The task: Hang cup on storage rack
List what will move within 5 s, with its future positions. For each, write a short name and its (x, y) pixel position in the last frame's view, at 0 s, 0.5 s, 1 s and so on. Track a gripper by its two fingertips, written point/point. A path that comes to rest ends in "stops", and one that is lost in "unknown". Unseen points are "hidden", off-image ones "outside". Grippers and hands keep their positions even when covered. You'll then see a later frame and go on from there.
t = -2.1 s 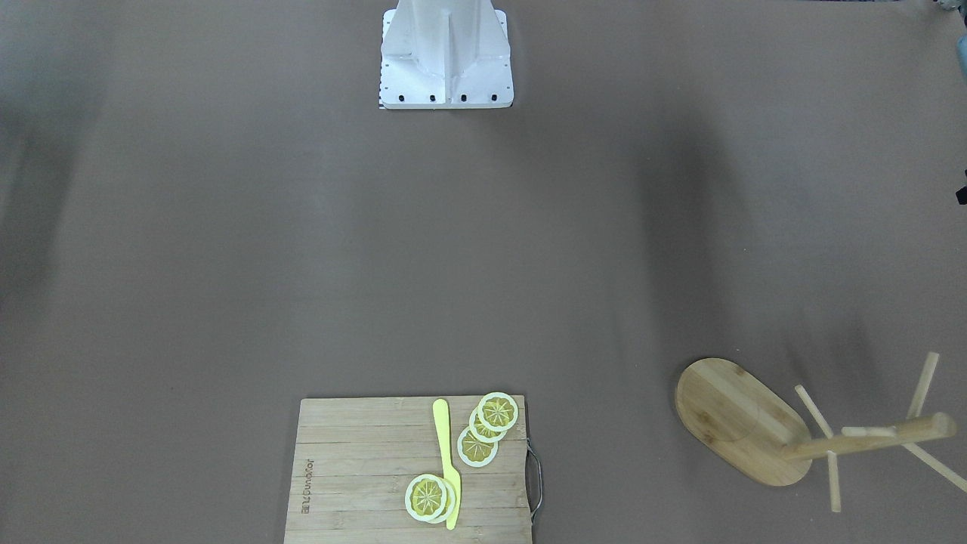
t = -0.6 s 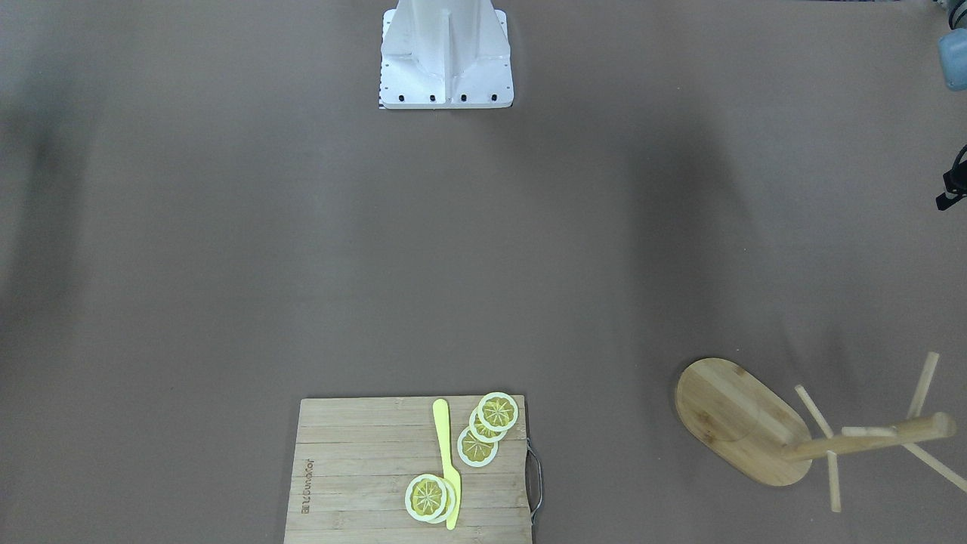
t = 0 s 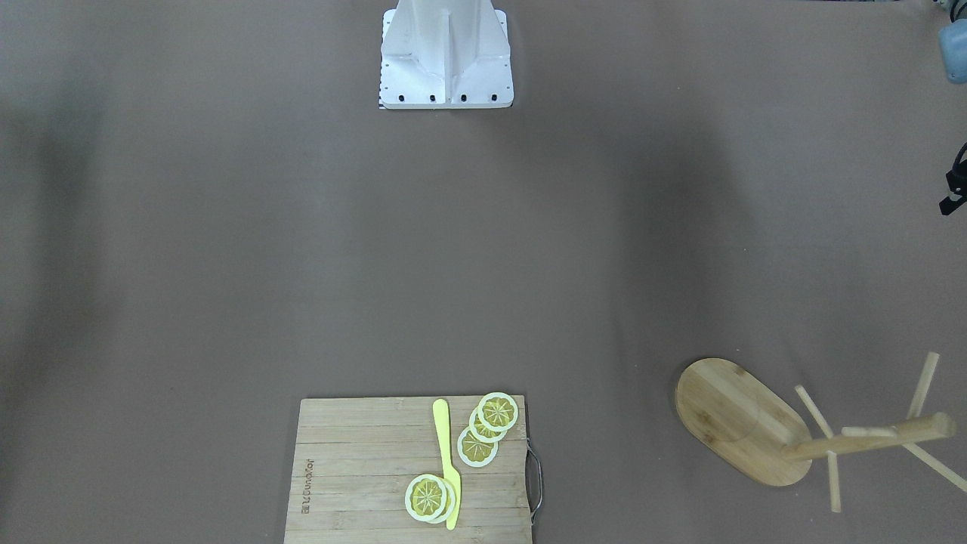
robot's right gripper: outside outside outside outside outside outside outside (6, 295)/outside (5, 298)/outside stops

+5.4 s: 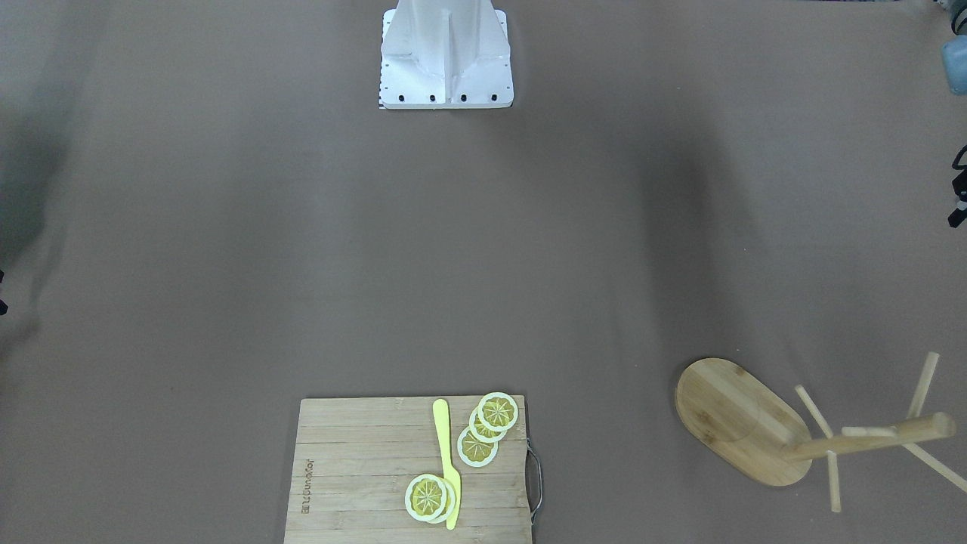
robot's right gripper: (7, 315)/outside (5, 323)/outside (5, 335)/outside (2, 340)/outside outside outside outside outside outside outside outside

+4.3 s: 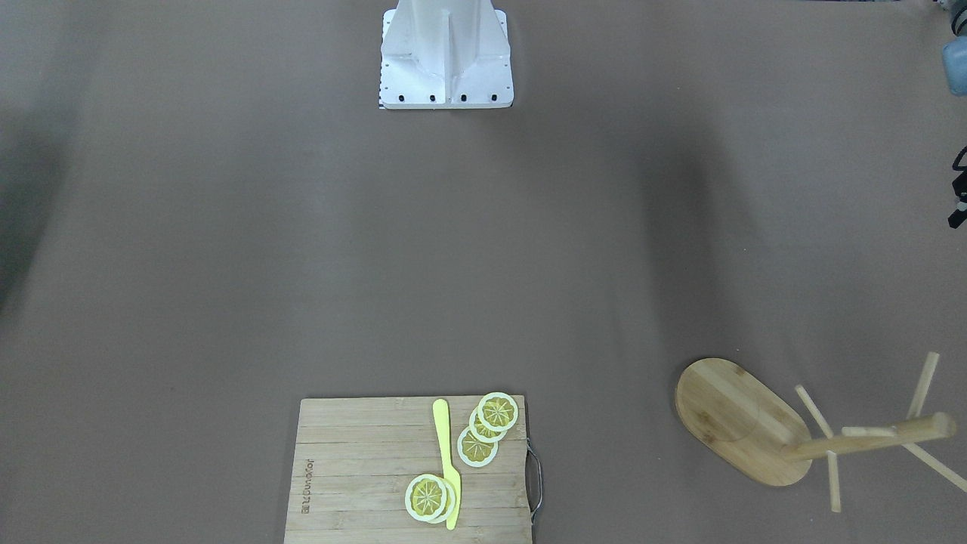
blue mug with yellow interior: hidden hidden hidden hidden (47, 340) (113, 313) (236, 263) (338, 240) (414, 239) (443, 240) (472, 242)
robot's right gripper: outside outside outside outside outside (120, 291)/(118, 291) (265, 239)/(262, 239) (370, 210)/(368, 210) (442, 227)/(440, 227) (481, 222)/(479, 221) (499, 229)/(495, 229)

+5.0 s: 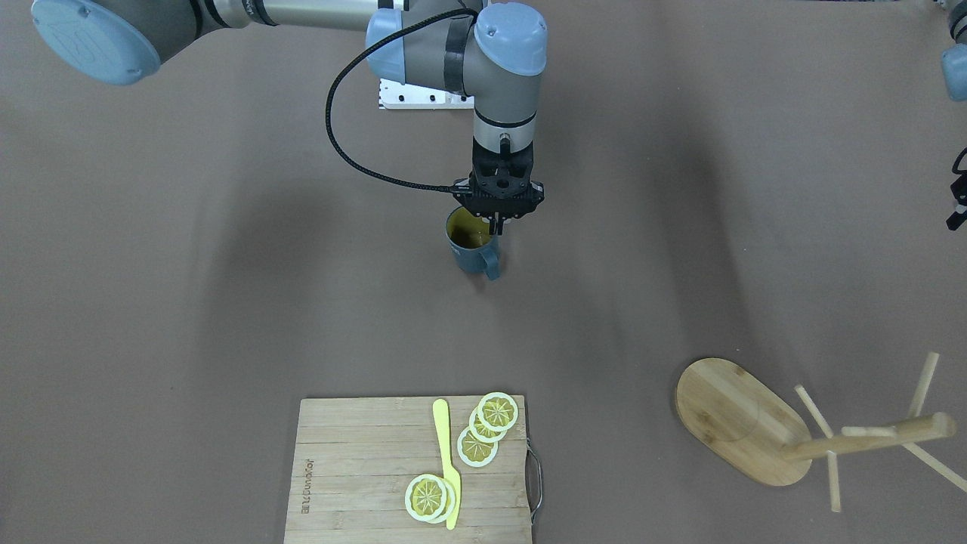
robot's left gripper: outside/(953, 229) outside/(953, 229) outside/(907, 231) (842, 269)/(789, 231) (716, 300)/(669, 261) (618, 323)/(579, 282) (550, 305)/(519, 263) (523, 306)/(497, 264) (512, 298)/(489, 258) (501, 289)/(482, 253) (495, 281)/(485, 261)
robot's right gripper: (499, 229)/(495, 229) (505, 237)/(466, 237) (387, 277)/(323, 283) (215, 327)/(142, 344) (13, 338)/outside outside outside stops

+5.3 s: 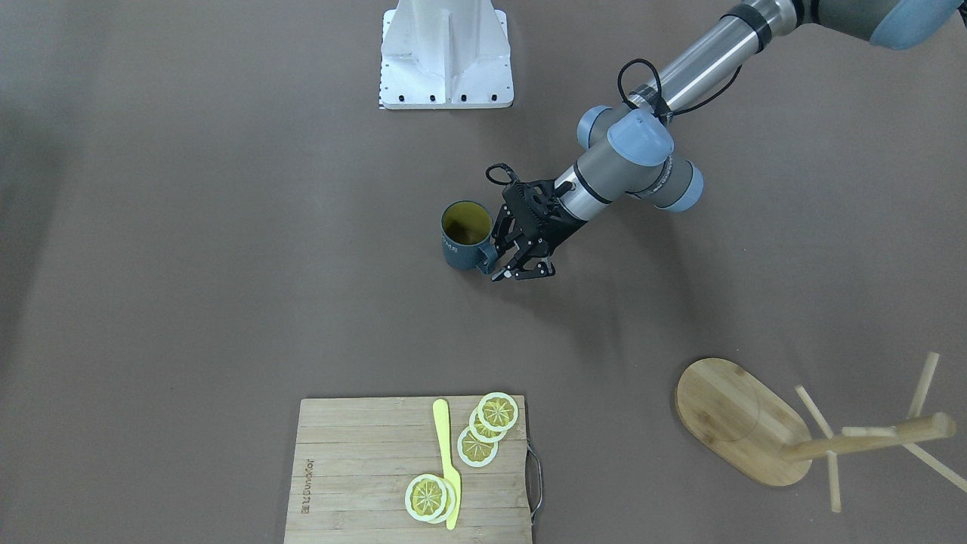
blue mug with yellow interior: (468, 237) (470, 238) (472, 239) (475, 248) (484, 261) (551, 300) (619, 340) (677, 365) (730, 378) (782, 392) (798, 404)
robot's left gripper: (493, 275)/(489, 267) (491, 270)/(490, 268) (494, 275)/(492, 273) (501, 278)/(499, 276) (499, 266)/(497, 265) (516, 269)/(515, 269) (576, 305)/(578, 306) (625, 330)/(627, 332) (675, 331)/(677, 332) (725, 355)/(728, 357) (741, 374)/(744, 376)

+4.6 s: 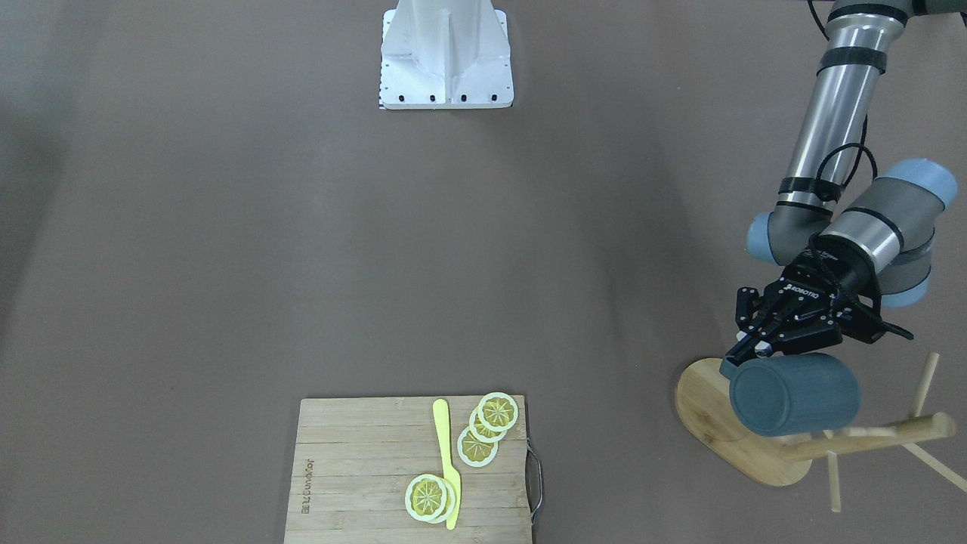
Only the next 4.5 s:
blue mug with yellow interior: (793, 394) (800, 407) (809, 420) (824, 434) (839, 448) (845, 455) (824, 446) (803, 436) (799, 424) (813, 409)
robot's left gripper: (730, 360)/(733, 362) (742, 376)/(745, 378) (733, 387)/(736, 388) (715, 395)/(719, 397) (761, 418)/(765, 420) (778, 425)/(782, 427) (779, 416)/(782, 418) (756, 409)/(760, 411) (713, 390)/(717, 391) (739, 376)/(742, 378)

